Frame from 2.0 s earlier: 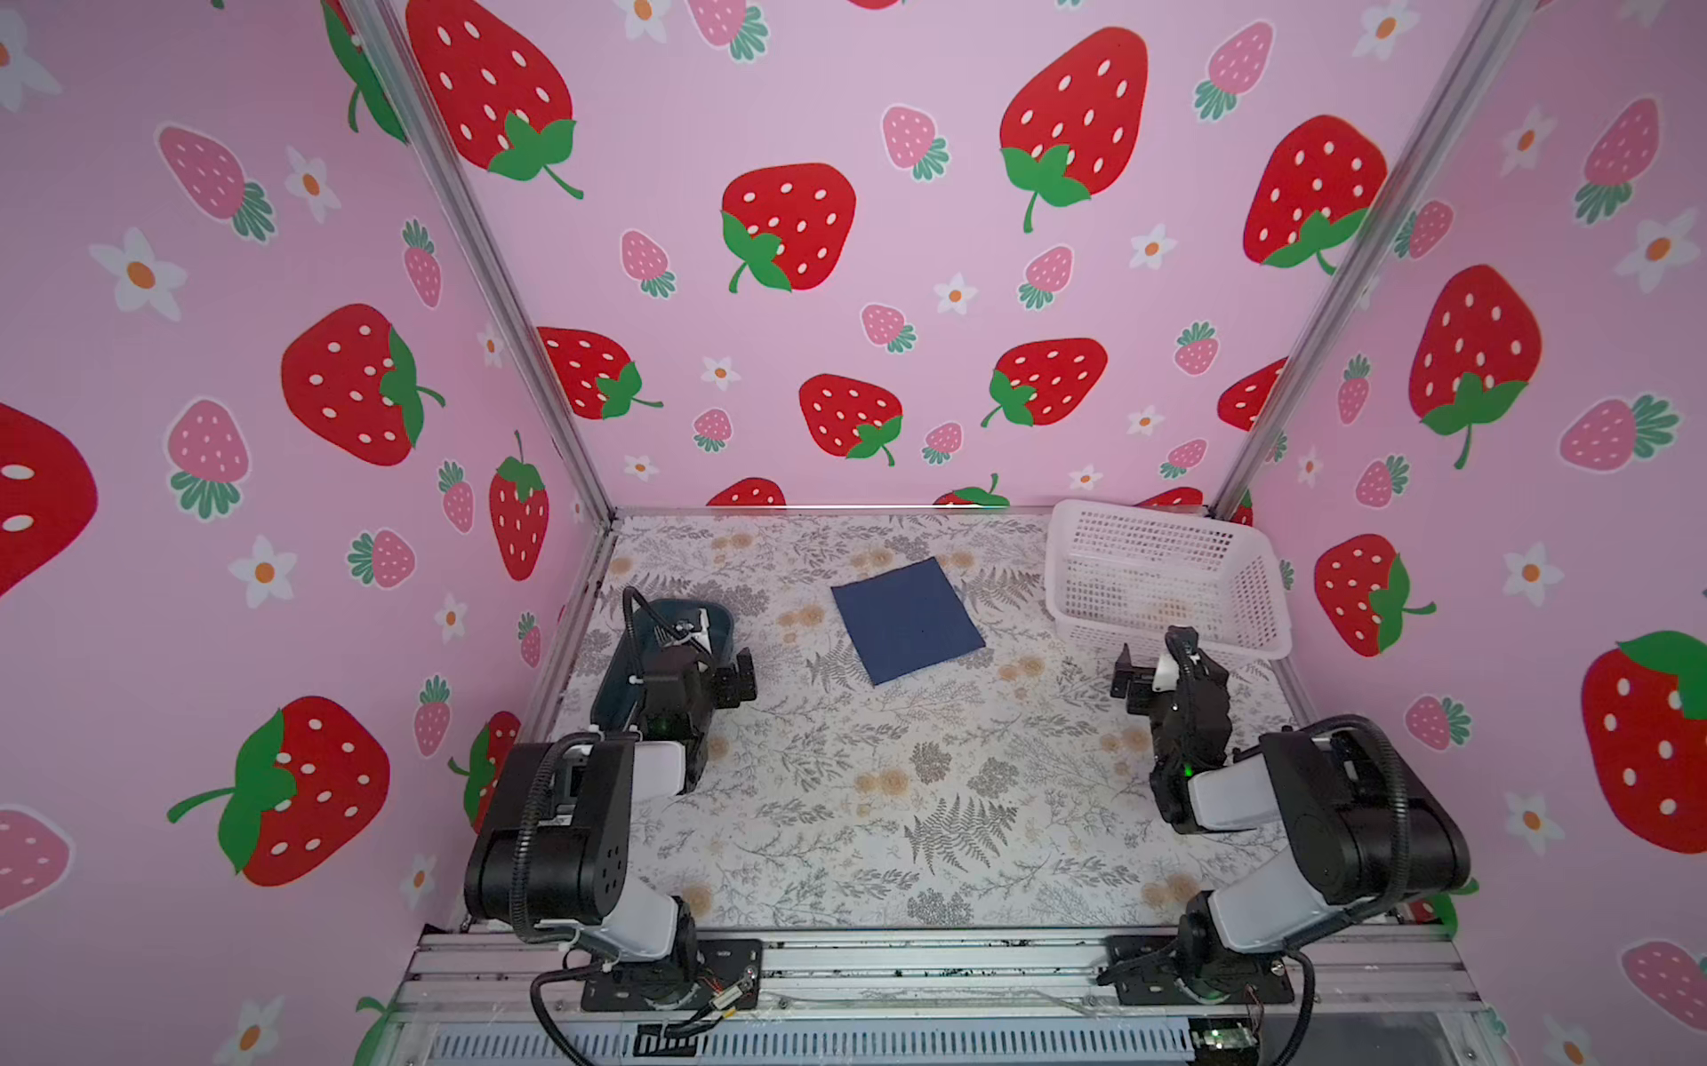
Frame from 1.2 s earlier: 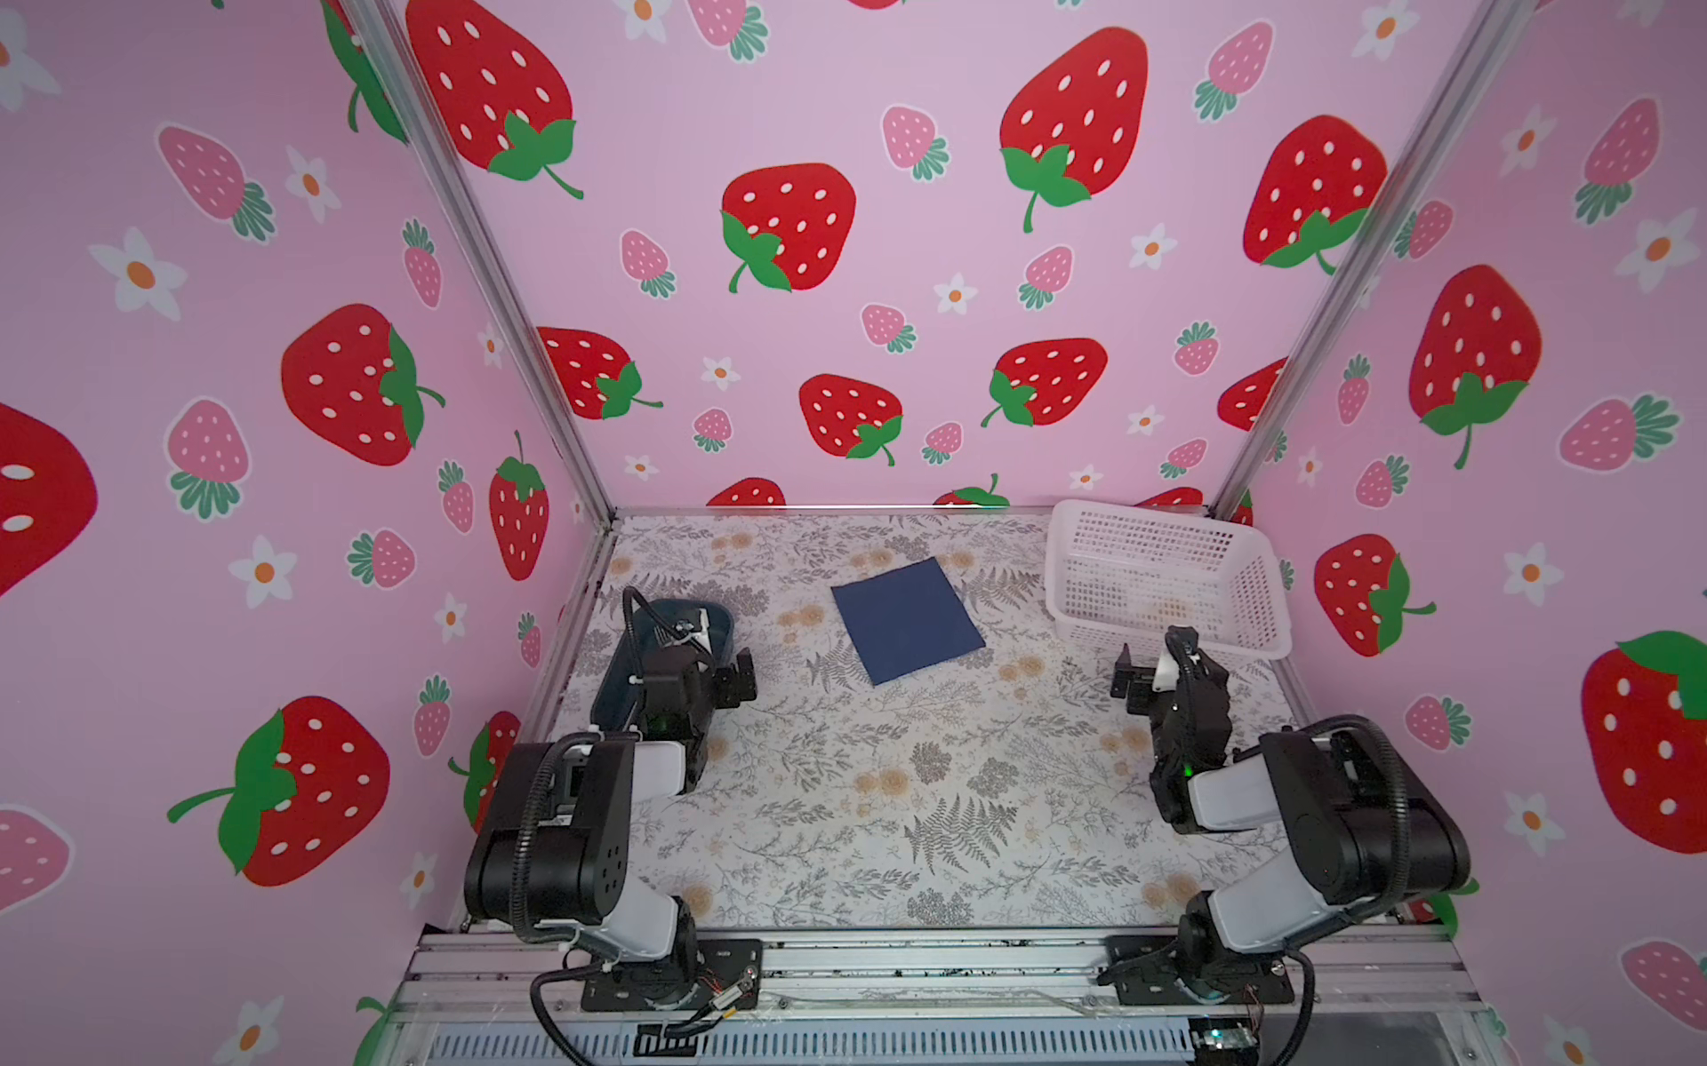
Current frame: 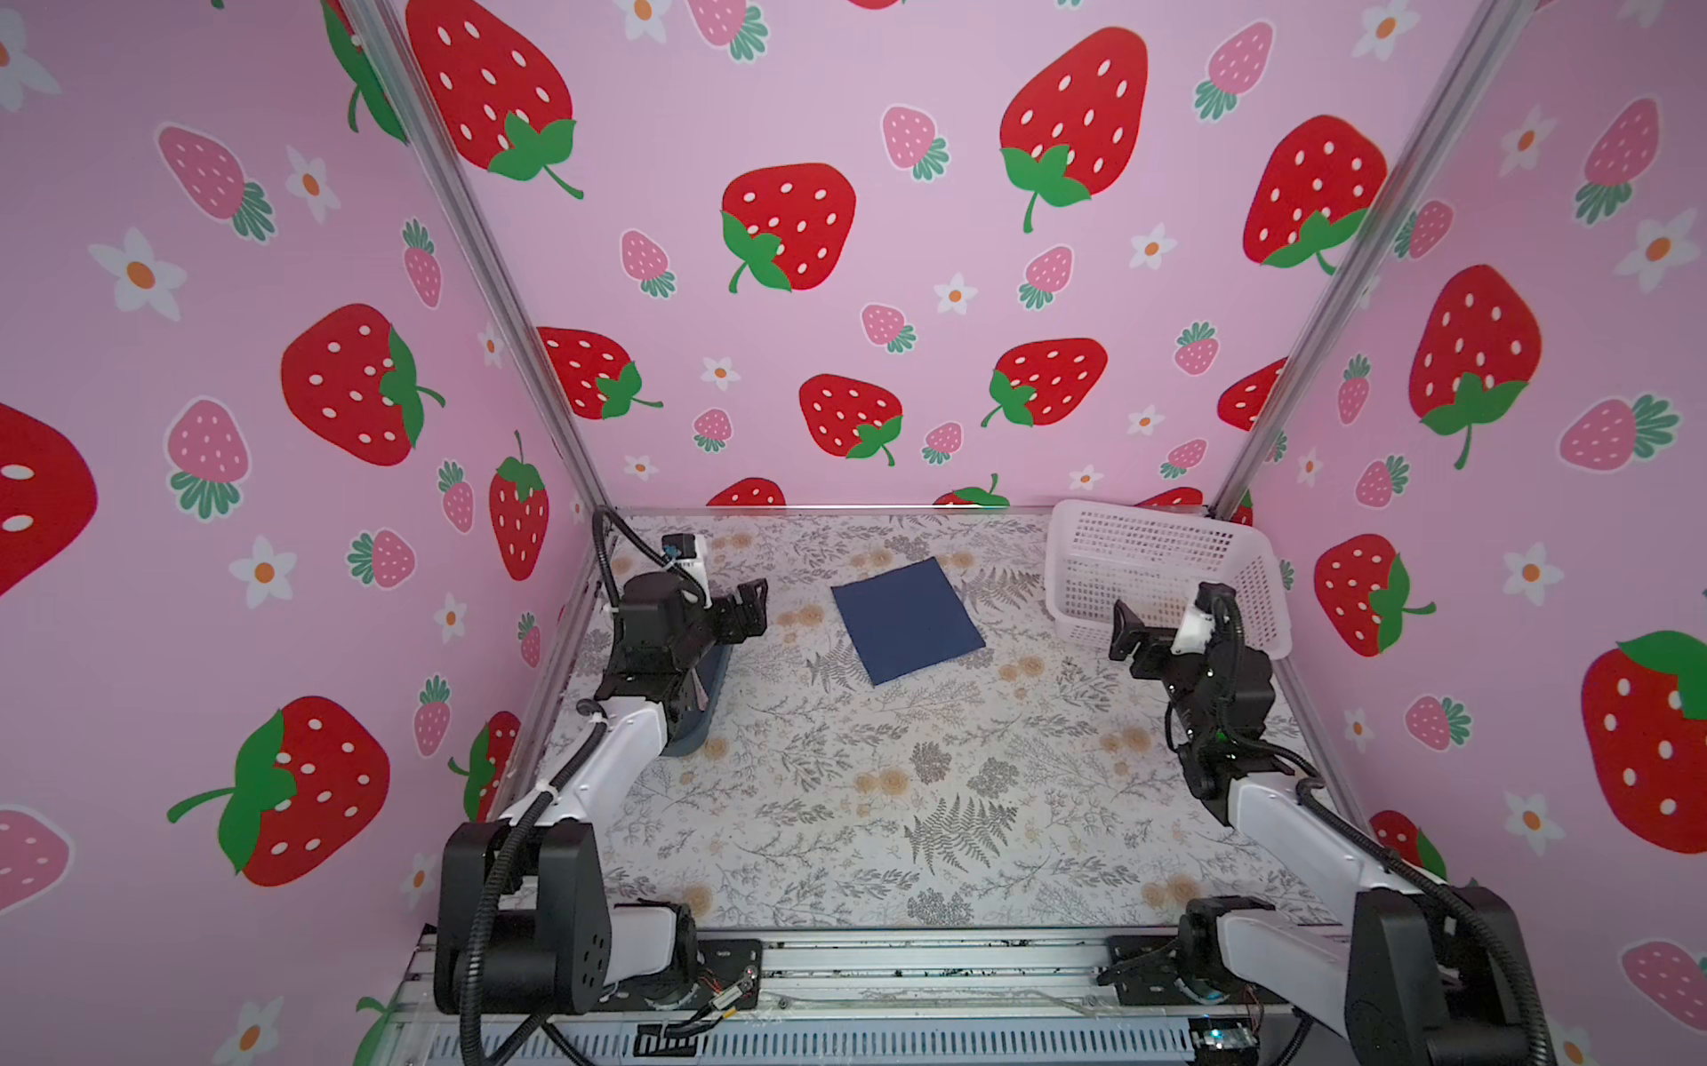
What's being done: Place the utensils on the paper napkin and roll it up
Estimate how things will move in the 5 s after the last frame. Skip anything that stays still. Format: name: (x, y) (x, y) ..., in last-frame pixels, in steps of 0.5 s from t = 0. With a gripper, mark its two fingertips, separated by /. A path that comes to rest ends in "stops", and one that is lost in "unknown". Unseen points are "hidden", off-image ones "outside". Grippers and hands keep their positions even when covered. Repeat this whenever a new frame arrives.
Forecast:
dark blue paper napkin: (907, 618) (907, 618) (907, 618) (922, 651) (943, 715) (942, 720) (939, 722) (941, 725) (942, 725) (942, 730) (944, 750)
teal plastic tray: (661, 669) (661, 669) (661, 669) (661, 669) (661, 669) (661, 669) (666, 676) (669, 677) (697, 677) (739, 679) (744, 680)
silver fork: hidden hidden hidden hidden (686, 664) (686, 664) hidden (696, 680) (726, 680) (766, 682) (768, 682)
silver spoon: hidden hidden hidden hidden (678, 666) (678, 666) hidden (688, 682) (718, 682) (757, 685) (760, 685)
silver knife: hidden hidden hidden hidden (645, 688) (645, 688) hidden (645, 693) (673, 695) (717, 698) (720, 698)
robot's left gripper: (707, 589)/(764, 585) (843, 599)/(878, 592) (881, 640)/(913, 632) (895, 675)/(925, 670) (916, 747)/(951, 748) (845, 702)/(884, 701) (711, 701)/(755, 683) (701, 681)/(739, 659) (749, 676)/(780, 658) (801, 681)/(833, 671) (771, 648)/(810, 639)
robot's right gripper: (1116, 602)/(1178, 609) (973, 619)/(1014, 612) (997, 620)/(1049, 623) (1013, 620)/(1055, 632) (968, 680)/(1006, 686) (933, 707)/(968, 713) (935, 716)/(967, 718) (931, 698)/(966, 693) (918, 671)/(951, 669) (917, 717)/(941, 718) (923, 745)/(944, 740)

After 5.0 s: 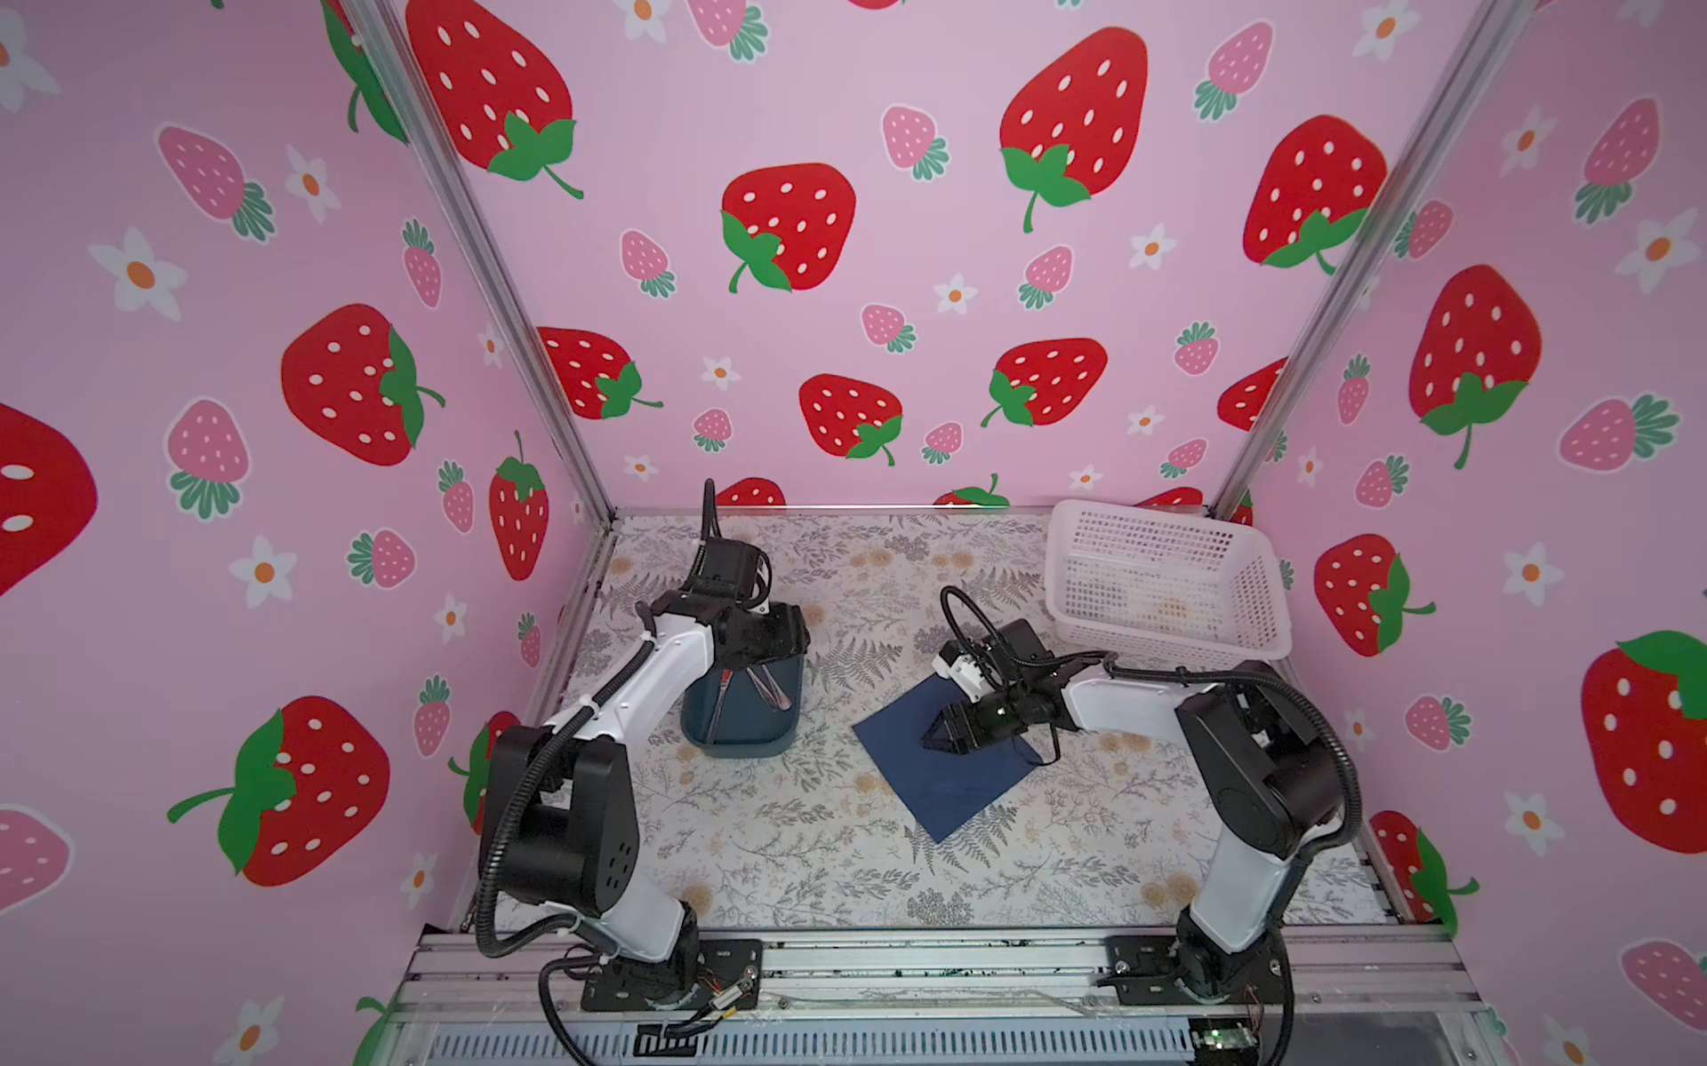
robot's left gripper: (767, 649)/(806, 639) (732, 694)/(763, 683) (731, 673)/(756, 664) (723, 673)/(745, 666) (742, 672)/(759, 665) (743, 671)/(757, 665) (746, 678)/(758, 674) (749, 683)/(759, 680) (754, 692)/(758, 691) (755, 719)/(766, 716) (751, 704)/(763, 701)
robot's right gripper: (922, 744)/(944, 740) (906, 723)/(932, 716) (901, 694)/(929, 687) (901, 689)/(930, 682) (899, 682)/(929, 675) (899, 681)/(929, 674) (898, 679)/(928, 671) (903, 684)/(934, 677) stops

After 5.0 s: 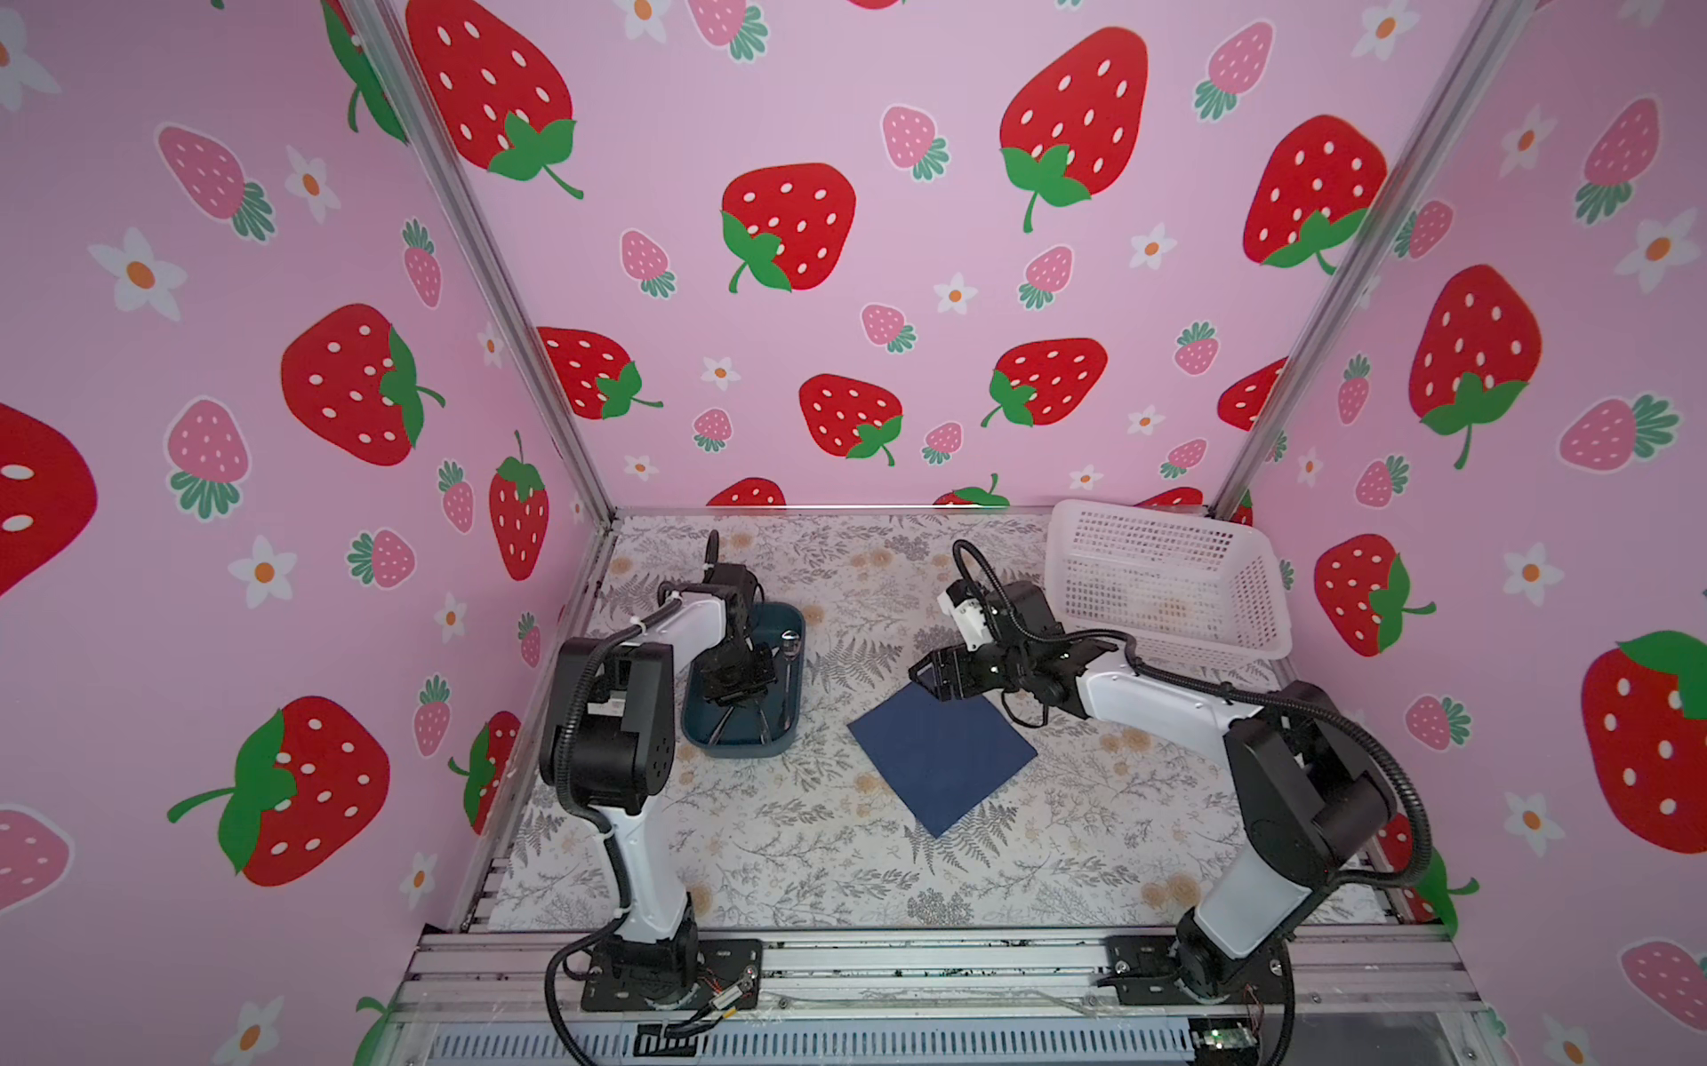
silver fork: (787, 677) (787, 677) (787, 677) (787, 677) (789, 677) (795, 677) (807, 677) (853, 691) (905, 710) (958, 729) (968, 733)
robot's left gripper: (751, 704)/(763, 701) (763, 700)/(763, 700) (765, 689)/(765, 689) (771, 673)/(772, 672) (780, 664)/(780, 664) (789, 657)/(790, 656) (790, 647)/(791, 646) (911, 686)/(911, 686) (952, 720)/(952, 720) (972, 712)/(972, 712) (975, 714)/(975, 714)
robot's right gripper: (909, 674)/(942, 667) (906, 670)/(939, 663) (905, 667)/(938, 660) (905, 666)/(938, 660) (904, 665)/(938, 660) (905, 664)/(939, 659) (912, 661)/(947, 656) (962, 664)/(1005, 669) (1006, 686)/(1048, 699) (999, 697)/(1039, 709) (998, 698)/(1039, 710)

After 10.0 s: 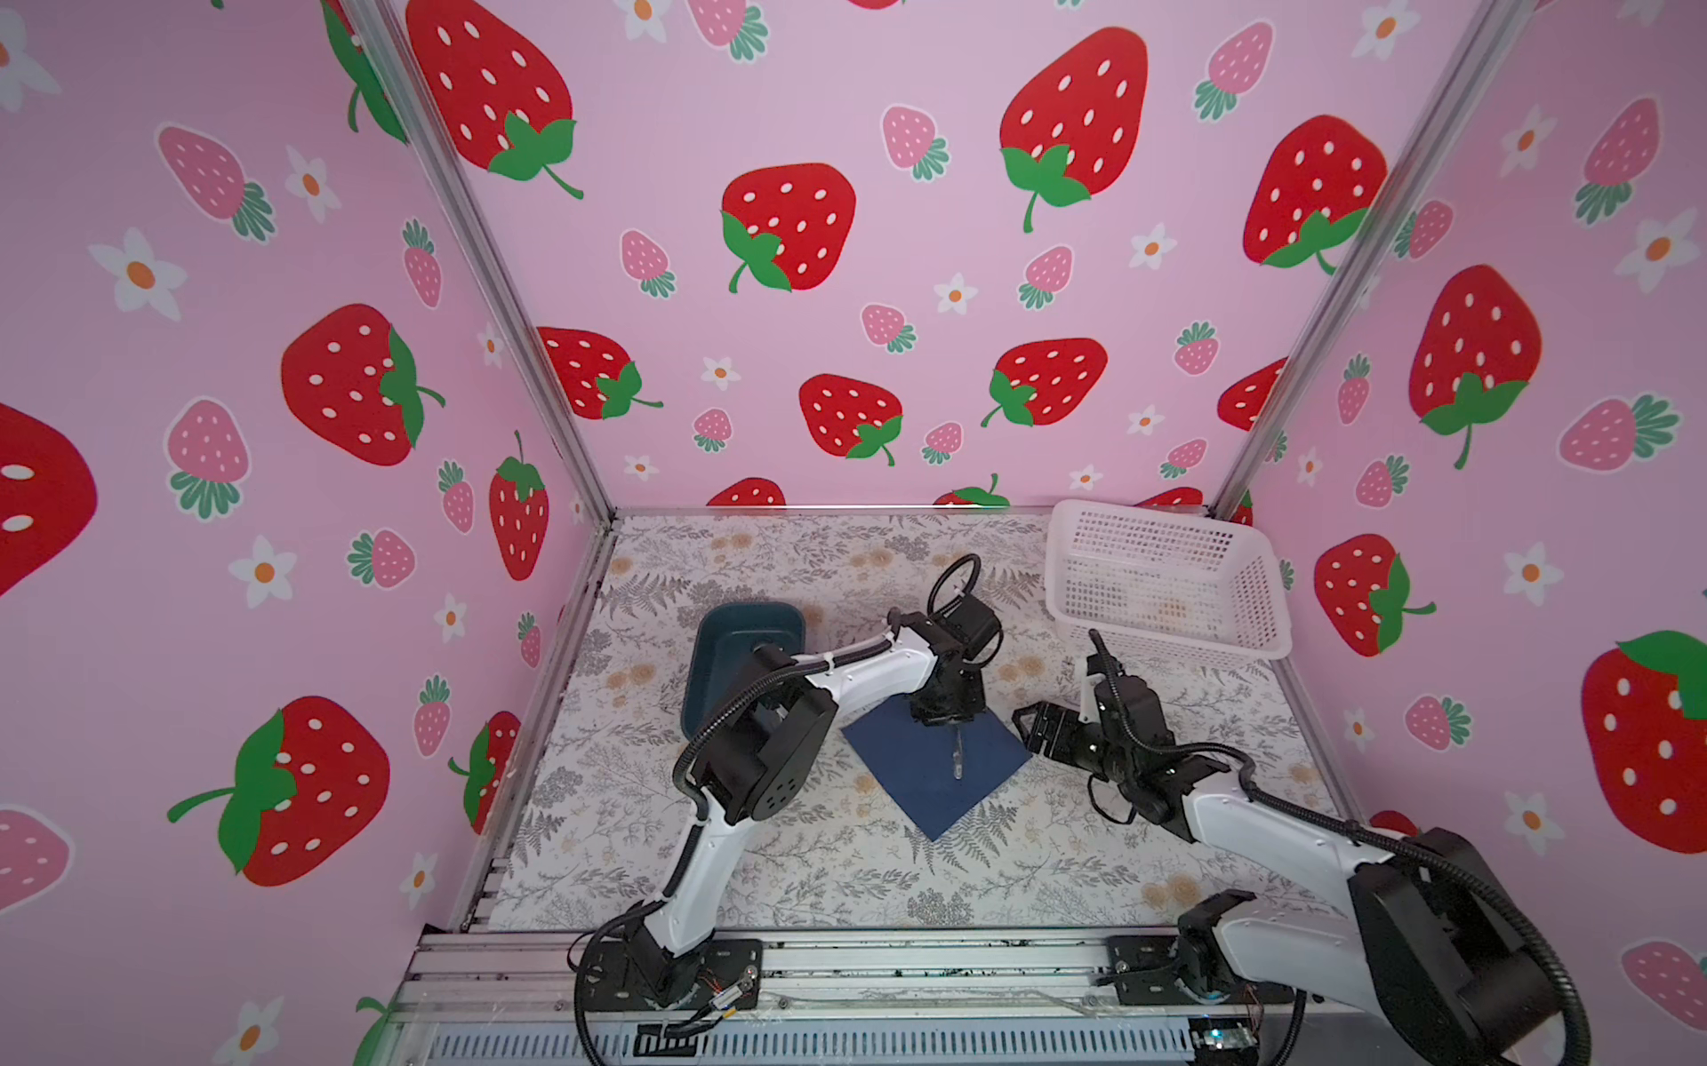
robot's left gripper: (954, 718)/(966, 717) (919, 659)/(949, 656) (764, 671)/(825, 652) (754, 677)/(772, 664) (759, 678)/(771, 668) (765, 667)/(771, 661) (762, 663)/(768, 659) (760, 659)/(768, 656) (760, 662)/(761, 662) (746, 651)/(747, 650) (741, 641)/(742, 640)
robot's right gripper: (1015, 715)/(1054, 731) (986, 670)/(1020, 679) (911, 646)/(942, 646) (875, 645)/(907, 642) (860, 657)/(891, 654) (858, 658)/(889, 655) (858, 659)/(890, 656) (860, 661)/(892, 658) (864, 664)/(897, 661) (860, 661)/(892, 658) (831, 647)/(855, 644)

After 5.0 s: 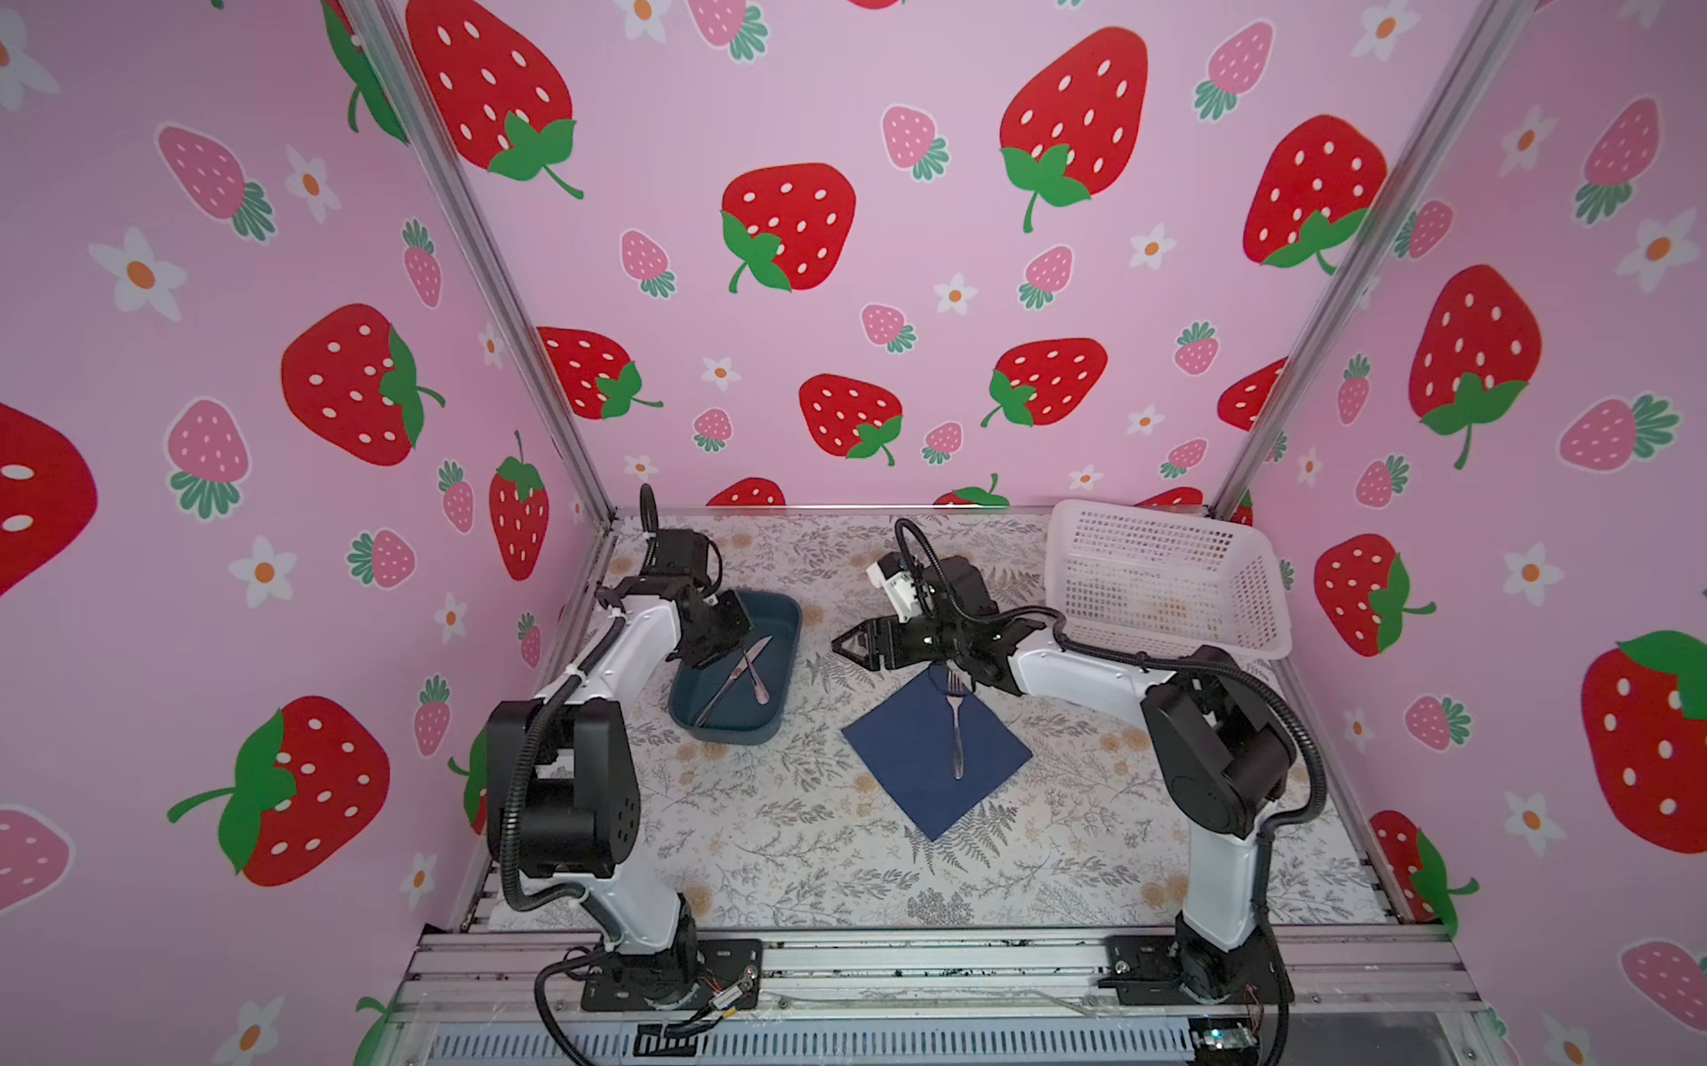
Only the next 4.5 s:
silver spoon: (755, 674) (765, 672) (773, 674) (778, 670) (787, 664) hidden hidden hidden (779, 605) (792, 589)
robot's left gripper: (741, 641)/(742, 640) (747, 635)/(748, 635) (751, 639)/(752, 638) (753, 639)/(753, 639) (762, 637)/(766, 633) (769, 628)/(771, 626) (771, 628)/(775, 622) (776, 627)/(777, 626) (787, 610)/(787, 610) (827, 609)/(827, 609)
robot's right gripper: (831, 647)/(855, 644) (762, 659)/(780, 655) (756, 668)/(763, 667) (766, 671)/(766, 671) (774, 663)/(774, 663) (784, 652)/(784, 652) (787, 652)/(787, 651) (787, 654)/(789, 652) (816, 645)/(830, 635) (814, 647)/(820, 642)

